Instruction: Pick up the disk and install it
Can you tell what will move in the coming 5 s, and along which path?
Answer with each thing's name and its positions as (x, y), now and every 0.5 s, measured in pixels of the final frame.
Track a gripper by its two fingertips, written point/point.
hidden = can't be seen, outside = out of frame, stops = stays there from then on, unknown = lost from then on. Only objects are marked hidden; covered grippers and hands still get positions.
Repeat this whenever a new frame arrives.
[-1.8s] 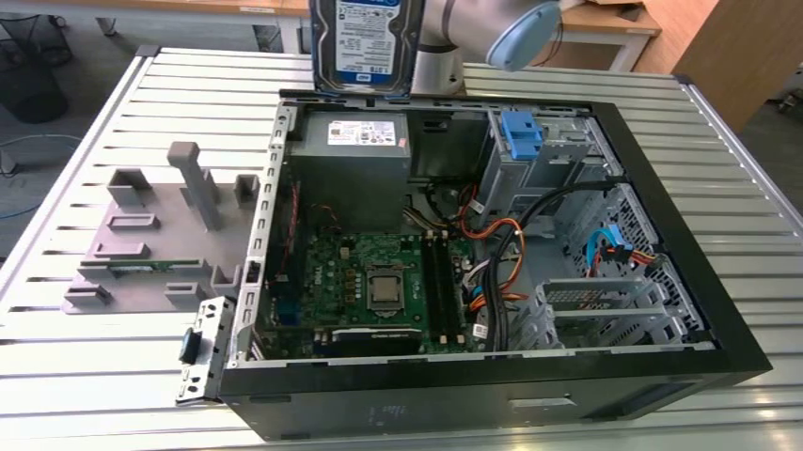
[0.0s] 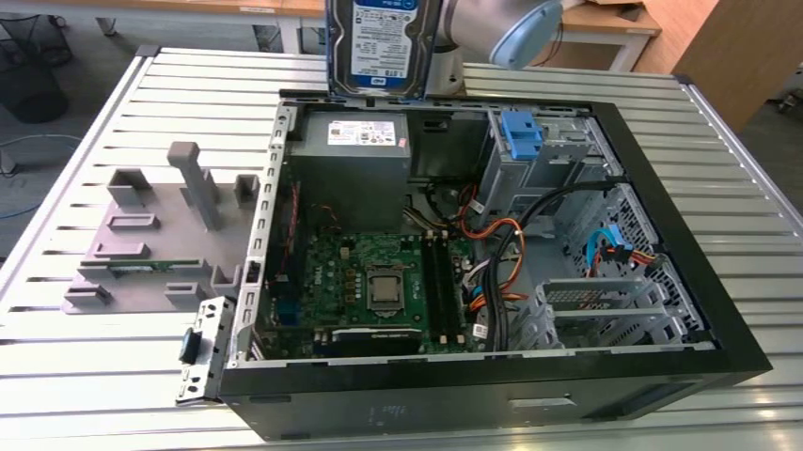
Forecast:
hard disk in blue caddy: (381, 29) (382, 35) (383, 40) (383, 46) (384, 52) (385, 58) (386, 65) (386, 67) (386, 68) (389, 69) (397, 70)
gripper: outside outside outside outside outside/(348, 1) outside/(347, 8) outside/(347, 14) (348, 1)/(347, 18) (348, 2)/(347, 18) (349, 2)/(348, 18) (357, 2)/(356, 19)

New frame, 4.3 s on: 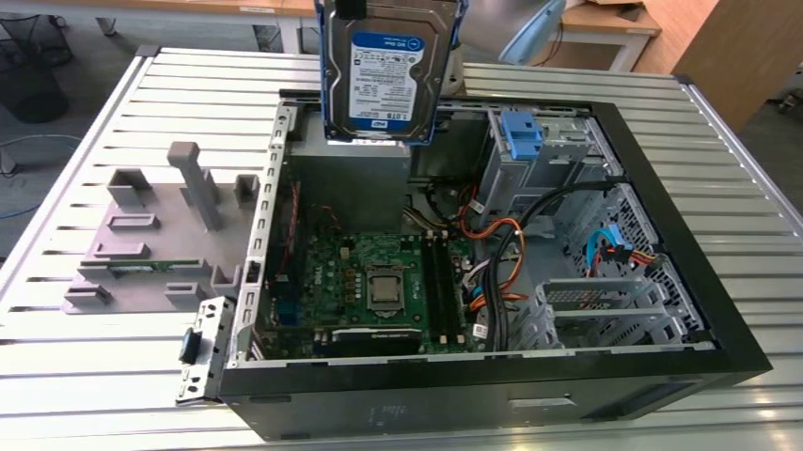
hard disk in blue caddy: (386, 69) (394, 70) (402, 71) (409, 71) (421, 72) (432, 72) (442, 73) (449, 74) (449, 75) (450, 77) (452, 81)
gripper: (348, 2)/(347, 18) (353, 2)/(352, 19) (363, 3)/(363, 19) (375, 3)/(375, 20) (388, 4)/(388, 21) (400, 5)/(402, 22) (413, 6)/(415, 23) (418, 6)/(420, 23) (418, 7)/(420, 24) (418, 10)/(421, 27) (419, 13)/(421, 31)

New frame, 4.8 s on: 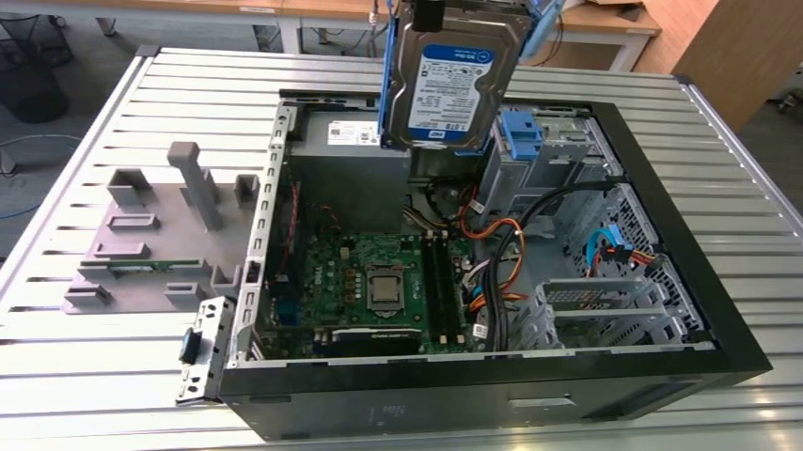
hard disk in blue caddy: (452, 79) (453, 83) (455, 88) (455, 93) (456, 96) (457, 100) (458, 103) (459, 107) (463, 109) (467, 110) (471, 111)
gripper: (419, 12)/(421, 29) (419, 16)/(422, 34) (420, 20)/(423, 38) (421, 24)/(424, 43) (422, 29)/(424, 48) (422, 33)/(425, 53) (423, 36)/(426, 56) (423, 37)/(426, 58) (427, 39)/(430, 59) (432, 40)/(435, 61) (437, 42)/(441, 62)

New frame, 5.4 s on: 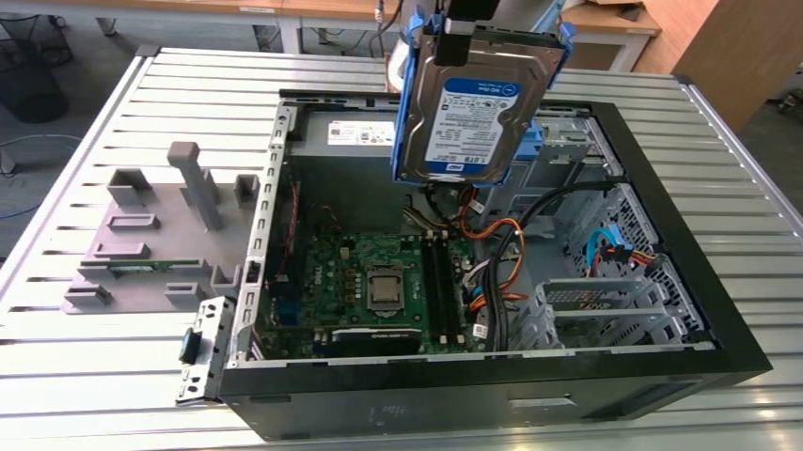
hard disk in blue caddy: (474, 111) (476, 111) (478, 111) (482, 111) (484, 111) (486, 111) (486, 114) (487, 116) (488, 120) stops
gripper: (440, 42)/(444, 62) (441, 42)/(445, 63) (444, 42)/(448, 63) (448, 42)/(452, 63) (452, 43)/(456, 63) (452, 43)/(457, 63) (453, 44)/(457, 65) (453, 47)/(458, 68) (454, 50)/(459, 71) stops

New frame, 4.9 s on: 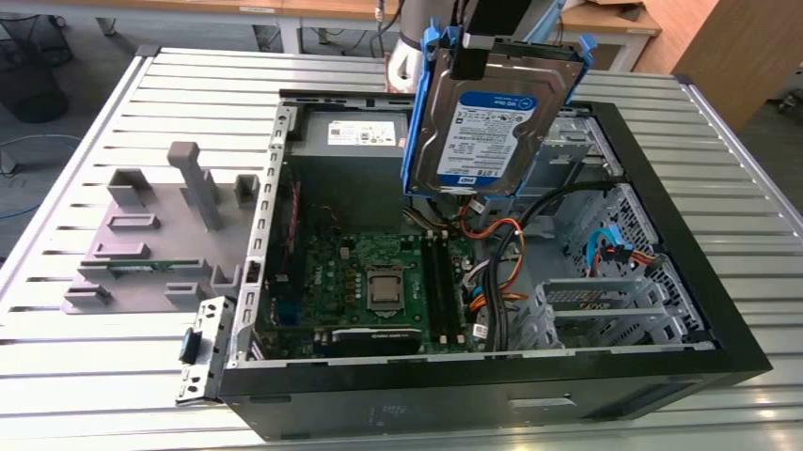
hard disk in blue caddy: (491, 124) (491, 124) (493, 124) (501, 124) (508, 124) (516, 125) (519, 129) (521, 133) (524, 138) (526, 145) (528, 151)
gripper: (455, 54)/(460, 76) (456, 54)/(461, 76) (459, 54)/(464, 76) (467, 55)/(472, 76) (476, 55)/(482, 77) (484, 56)/(491, 78) (487, 58)/(494, 80) (488, 62)/(495, 84) (490, 68)/(498, 91) (492, 74)/(500, 98) (494, 80)/(502, 105)

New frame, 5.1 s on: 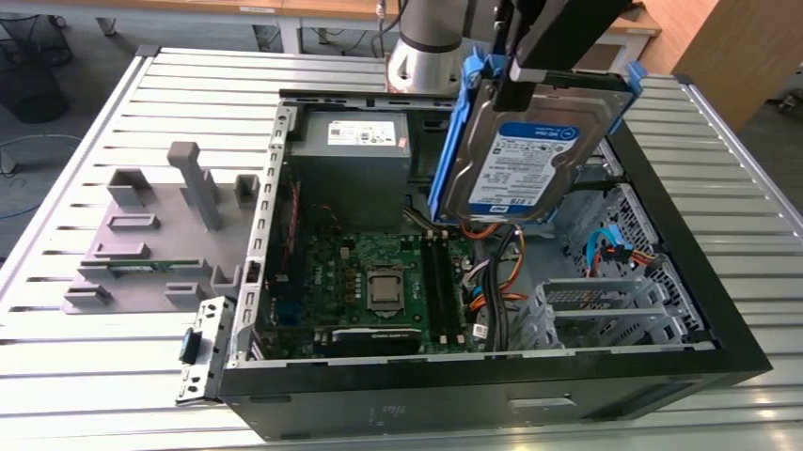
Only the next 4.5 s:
hard disk in blue caddy: (528, 153) (531, 161) (534, 169) (536, 177) (541, 186) (545, 194) (548, 202) (553, 207) (560, 212) (570, 216)
gripper: (495, 82)/(503, 107) (497, 89)/(505, 115) (500, 97)/(508, 124) (503, 106)/(512, 134) (506, 115)/(515, 144) (509, 123)/(518, 153) (512, 130)/(521, 161) (517, 135)/(528, 167) (525, 140)/(536, 173) (534, 144)/(546, 176)

